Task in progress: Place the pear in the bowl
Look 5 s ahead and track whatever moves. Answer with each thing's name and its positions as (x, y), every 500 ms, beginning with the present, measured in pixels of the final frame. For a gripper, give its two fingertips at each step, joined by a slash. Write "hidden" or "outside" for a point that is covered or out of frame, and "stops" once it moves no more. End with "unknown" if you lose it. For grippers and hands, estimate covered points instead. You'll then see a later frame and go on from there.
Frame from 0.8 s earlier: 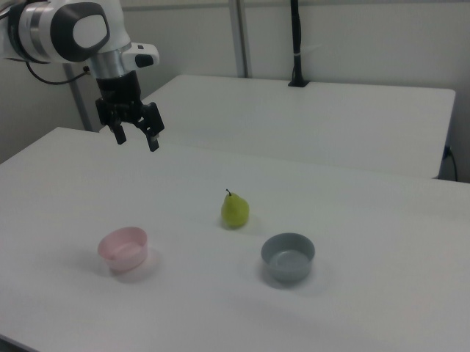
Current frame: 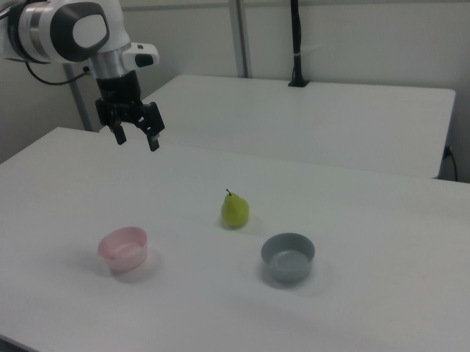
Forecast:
green pear: (235, 210) (235, 210) (235, 210) (235, 210) (235, 210) (236, 210) (236, 208) (234, 203) (215, 202) (162, 209) (129, 219)
gripper: (155, 149)/(125, 143) (168, 147)/(137, 143) (218, 168)/(188, 165) (243, 185)/(214, 184) (248, 199)/(219, 198) (250, 211)/(222, 210) (247, 211)/(225, 210) (248, 207)/(226, 206) (231, 200)/(208, 199) (167, 204)/(143, 206) (134, 223)/(109, 226)

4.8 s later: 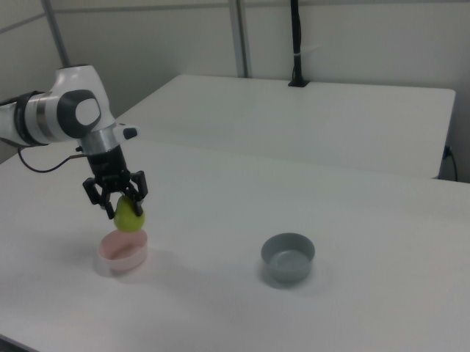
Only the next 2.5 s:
green pear: (129, 214) (128, 226) (126, 239) (125, 249) stops
gripper: (140, 214)/(116, 217) (133, 231)/(107, 234) (135, 238)/(105, 242) (142, 208)/(109, 213) (172, 153)/(141, 152) (169, 152)/(140, 148)

